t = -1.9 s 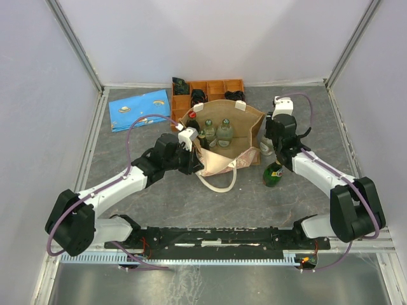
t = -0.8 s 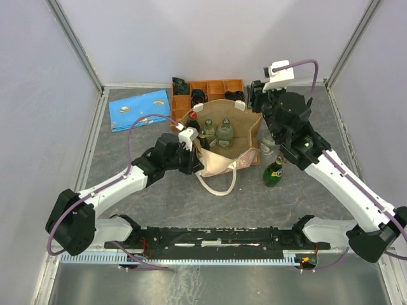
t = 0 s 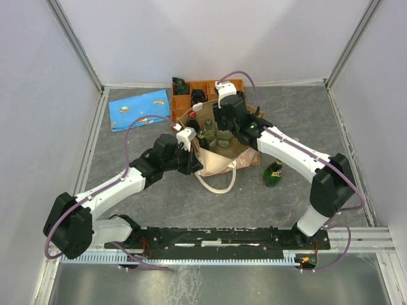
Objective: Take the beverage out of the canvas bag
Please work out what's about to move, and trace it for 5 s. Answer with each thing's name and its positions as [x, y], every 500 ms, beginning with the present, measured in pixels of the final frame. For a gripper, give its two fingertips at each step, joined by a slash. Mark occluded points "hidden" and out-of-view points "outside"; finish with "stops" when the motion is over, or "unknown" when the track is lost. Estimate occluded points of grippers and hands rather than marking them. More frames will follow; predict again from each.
clear glass bottle: [225, 133] [225, 133] [225, 133] [225, 134] [226, 134] [243, 127] [271, 115] [298, 102] [295, 113] [288, 125] [287, 124]
robot's right gripper: [216, 119]/[223, 117] [216, 119]/[226, 116] [218, 119]/[229, 117] [222, 123]/[229, 122] [222, 121]/[228, 120] [226, 109]/[232, 107] [268, 75]/[275, 74] [308, 82]/[315, 83] [296, 108]/[302, 109] [290, 109]/[296, 110] [285, 111]/[295, 113]

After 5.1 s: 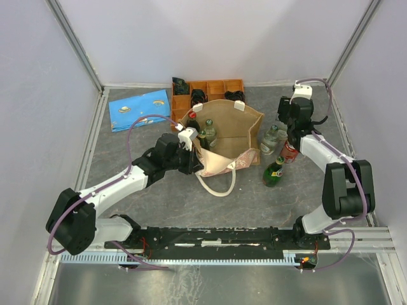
green glass bottle: [203, 143] [203, 143] [203, 143] [203, 143] [203, 143] [203, 143] [204, 143] [206, 142] [224, 122] [290, 116] [312, 161]
robot's right gripper: [282, 110]/[297, 112] [269, 92]/[292, 93] [225, 92]/[240, 87] [198, 127]/[212, 119] [193, 135]/[206, 127] [193, 135]/[204, 128] [196, 134]/[199, 132] [200, 133]/[205, 130] [219, 105]/[225, 102] [297, 93]/[307, 92] [318, 139]/[327, 141]

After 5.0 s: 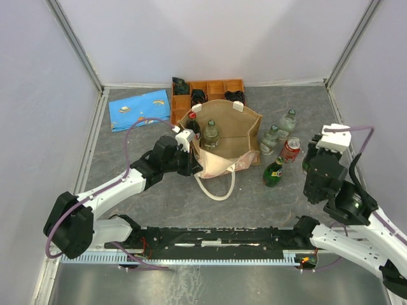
green glass bottle: [312, 161] hidden hidden hidden [294, 168] stops
clear glass bottle: [211, 135] [211, 135] [211, 135] [211, 135] [211, 135] [211, 135] [211, 135] [211, 135] [211, 135] [213, 135] [221, 137]
robot's right gripper: [317, 137]/[326, 139] [301, 152]/[309, 154] [299, 153]/[306, 155] [300, 149]/[307, 152] [297, 144]/[320, 153] [263, 108]/[289, 109] [214, 130]/[235, 123] [208, 125]/[227, 120] [205, 122]/[218, 119] [209, 123]/[214, 122] [214, 119]/[220, 117]

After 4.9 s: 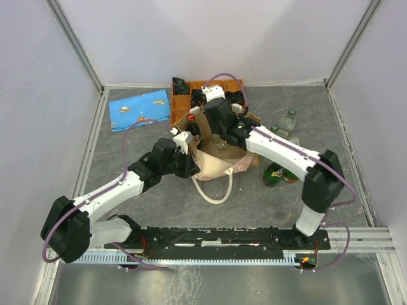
clear glass bottle: [219, 136] [233, 142] hidden [253, 184] [251, 189] stops
robot's right gripper: [213, 122]/[219, 120] [227, 126]/[234, 122] [241, 163]/[247, 159] [250, 172]/[257, 170] [248, 178]/[254, 177] [235, 169]/[255, 163] [211, 146]/[220, 141] [193, 129]/[205, 124] [184, 121]/[199, 116] [190, 121]/[202, 117] [191, 114]/[196, 112]

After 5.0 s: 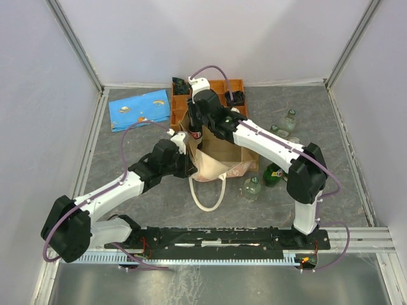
tan canvas bag: [218, 142] [217, 138] [217, 134] [216, 131] stops
cola bottle with red cap: [196, 130] [209, 136] [221, 142] [233, 152] [230, 175] [229, 182] [220, 185] [217, 186] stops
robot's left gripper: [196, 169]/[196, 169] [196, 167]/[197, 167] [195, 160]/[196, 160] [188, 152]/[189, 152] [189, 146]/[190, 146] [186, 140]/[189, 140] [179, 137]/[190, 137] [172, 137]/[192, 136] [168, 138]/[188, 136] [159, 131]/[181, 130] [131, 122]/[151, 116]
robot's right gripper: [191, 114]/[196, 112] [199, 114]/[205, 110] [203, 100]/[210, 95] [224, 132]/[230, 126] [217, 161]/[223, 155] [223, 165]/[229, 161] [215, 166]/[221, 162] [211, 167]/[217, 163] [205, 163]/[222, 150] [268, 99]/[291, 99] [330, 85]/[349, 96]

